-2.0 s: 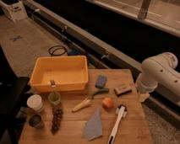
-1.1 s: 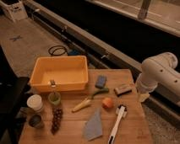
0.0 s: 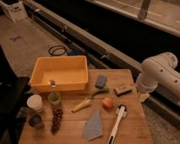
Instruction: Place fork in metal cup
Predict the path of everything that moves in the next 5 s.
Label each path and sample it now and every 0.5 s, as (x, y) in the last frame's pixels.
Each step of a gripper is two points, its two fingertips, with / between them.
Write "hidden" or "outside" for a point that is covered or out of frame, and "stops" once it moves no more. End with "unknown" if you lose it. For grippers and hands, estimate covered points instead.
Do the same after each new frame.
robot's right gripper: (139, 102)/(135, 86) (140, 99)/(135, 82) (125, 92)/(118, 76) (111, 91)/(103, 75) (111, 91)/(103, 75) (103, 83)/(95, 68) (87, 79)/(78, 65) (70, 78)/(59, 65) (70, 78)/(59, 65) (65, 81)/(53, 69) (57, 84)/(46, 73)

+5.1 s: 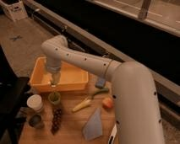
metal fork: (54, 91) (54, 91) (54, 91) (53, 90) (51, 86) (49, 80) (45, 86) (40, 91) (39, 95) (37, 100) (34, 107)
robot's right gripper: (57, 85)/(46, 74) (58, 87)/(48, 76) (55, 85)/(50, 80) (53, 83)/(50, 80) (52, 79)/(49, 75) (51, 73)/(47, 69) (47, 81)/(41, 76) (44, 85)/(38, 81) (42, 87)/(36, 83) (37, 94)/(32, 90) (33, 100)/(27, 96)

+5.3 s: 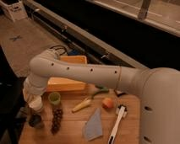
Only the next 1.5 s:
metal fork: (32, 110) (32, 115) (33, 117) (33, 118)
robot's right gripper: (31, 104)/(25, 100) (31, 109)/(25, 105) (36, 113)/(29, 108) (43, 115)/(26, 101)

